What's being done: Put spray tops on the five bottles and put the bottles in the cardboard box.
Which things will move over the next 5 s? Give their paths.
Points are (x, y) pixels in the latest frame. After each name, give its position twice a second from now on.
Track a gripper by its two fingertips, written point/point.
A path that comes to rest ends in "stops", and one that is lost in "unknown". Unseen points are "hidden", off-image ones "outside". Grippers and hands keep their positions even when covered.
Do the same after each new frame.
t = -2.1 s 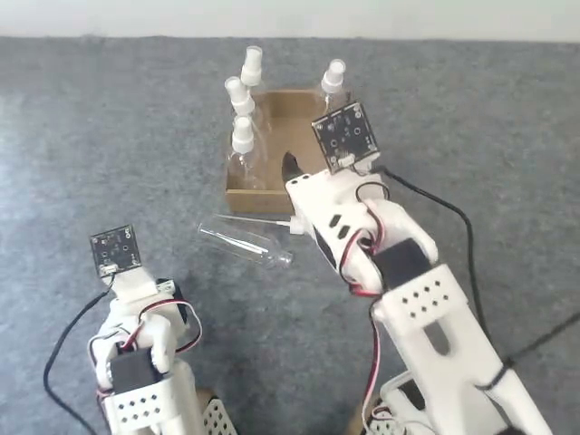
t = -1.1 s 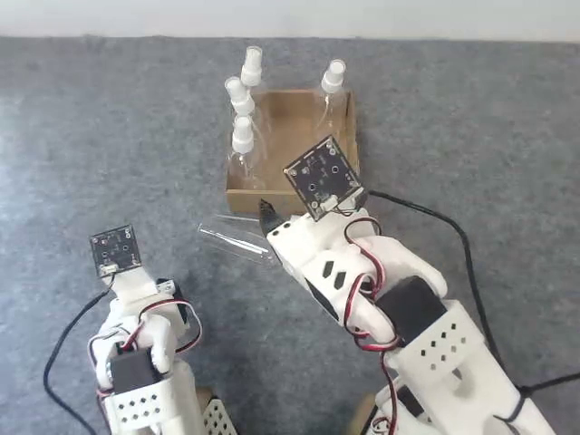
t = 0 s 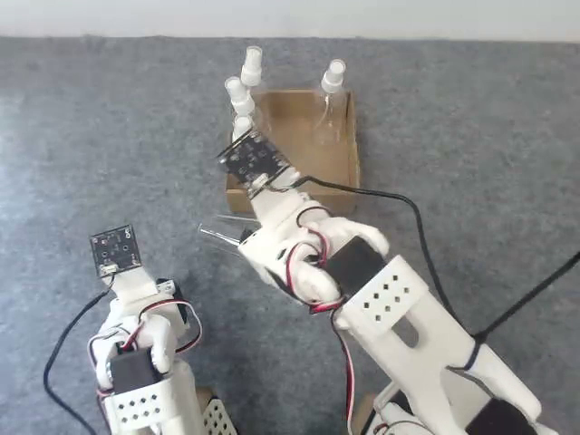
right gripper: (246, 230)/(283, 203) (245, 246)/(277, 216) (245, 259)/(271, 227) (247, 261)/(267, 230) (248, 262)/(264, 235) (249, 263)/(264, 237) (255, 271)/(271, 246) (265, 282)/(282, 257) (276, 292)/(294, 267) (289, 300)/(310, 278) (304, 307)/(330, 287)

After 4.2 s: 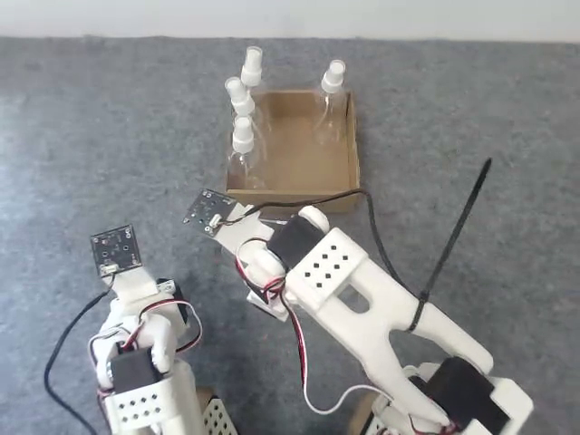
clear bottle without top: hidden hidden (329, 294) (356, 285) (383, 275) (402, 271) (416, 269) (424, 270) (424, 274) (424, 278) (434, 275)
right gripper: (280, 296)/(298, 272) (295, 303)/(318, 281) (311, 310)/(338, 291) (339, 303)/(370, 287) (365, 291)/(399, 282) (380, 283)/(416, 282) (392, 278)/(427, 285) (402, 272)/(432, 290) (407, 267)/(431, 295) (412, 262)/(430, 299) (422, 257)/(428, 299)

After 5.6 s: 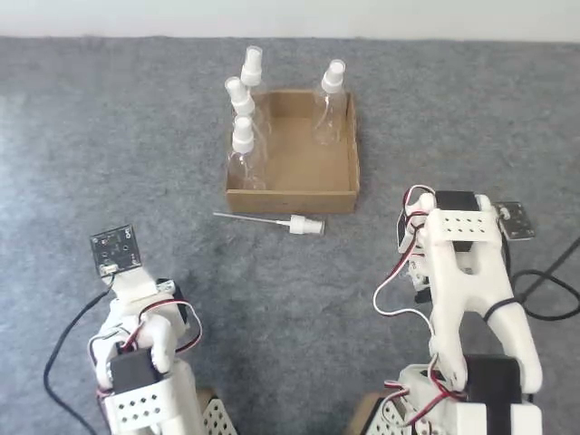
right gripper: (422, 261)/(420, 302) (422, 261)/(420, 302) (424, 260)/(419, 302) (424, 260)/(423, 314) (417, 260)/(420, 319) (408, 260)/(415, 320) (399, 270)/(419, 313) (392, 287)/(430, 300) (385, 300)/(438, 289) (386, 303)/(438, 286) (386, 305)/(439, 285)

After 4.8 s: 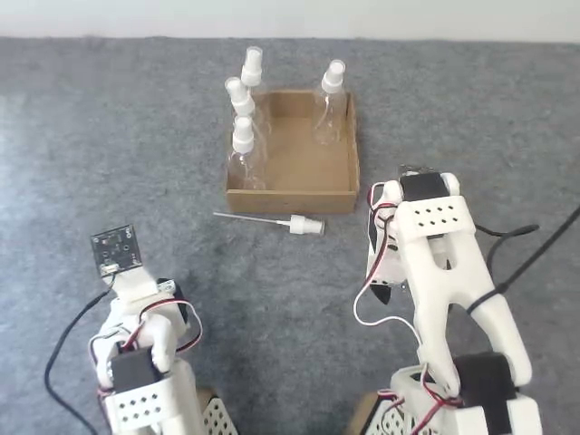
right gripper: (386, 304)/(439, 285) (388, 308)/(436, 281) (392, 312)/(429, 272) (404, 310)/(428, 265) (421, 302)/(437, 258) (416, 304)/(431, 259) (412, 306)/(425, 261) (410, 307)/(422, 265) (410, 307)/(420, 270) (409, 310)/(420, 274) (398, 302)/(415, 269)

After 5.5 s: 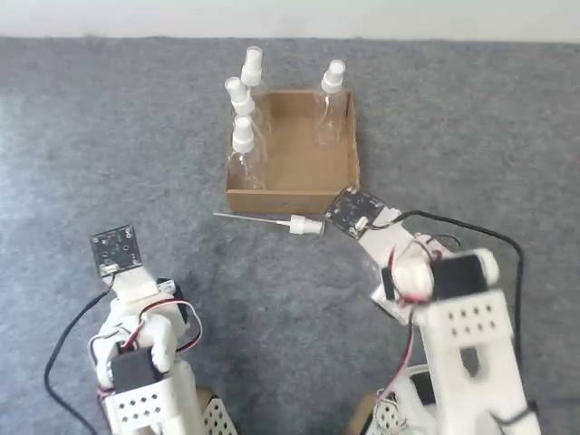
clear bottle without top: (404, 279) (399, 278) hidden hidden (404, 217) (410, 219) (418, 222) (420, 222) (420, 221) (433, 222) (441, 222)
left gripper: (143, 277)/(150, 275) (143, 277)/(150, 275) (143, 277)/(150, 275) (143, 277)/(150, 275) (143, 277)/(150, 275) (145, 277)/(152, 275) (148, 276)/(155, 274) (152, 273)/(159, 272) (157, 247)/(164, 249) (164, 225)/(172, 228) (182, 228)/(189, 233)
right gripper: (388, 295)/(411, 265) (378, 290)/(407, 262) (365, 255)/(401, 236) (373, 236)/(409, 224) (380, 218)/(418, 213) (388, 215)/(426, 213) (397, 217)/(435, 217) (401, 216)/(439, 217) (401, 215)/(439, 217) (413, 214)/(451, 217) (421, 213)/(459, 217)

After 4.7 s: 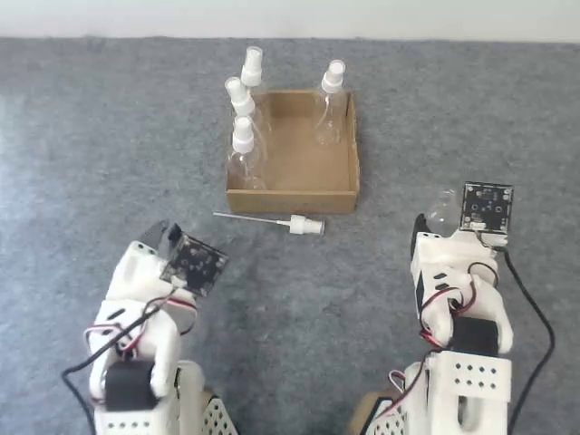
clear bottle without top: (441, 222) (441, 222) (441, 222) (454, 221) (464, 221) stops
white spray top with tube: (277, 223) (277, 223) (277, 223) hidden (277, 223) (277, 223) (277, 223) (277, 221) hidden hidden (288, 239)
left gripper: (167, 220)/(175, 224) (192, 233)/(198, 238) (217, 247)/(221, 255) (245, 246)/(246, 261) (266, 230)/(264, 252) (282, 222)/(280, 245) (297, 215)/(295, 239) (304, 210)/(302, 236) (303, 212)/(301, 232) (306, 222)/(307, 240) (309, 229)/(312, 246)
right gripper: (421, 213)/(459, 217) (421, 213)/(459, 217) (420, 214)/(459, 217) (433, 211)/(470, 217) (444, 210)/(481, 217) stops

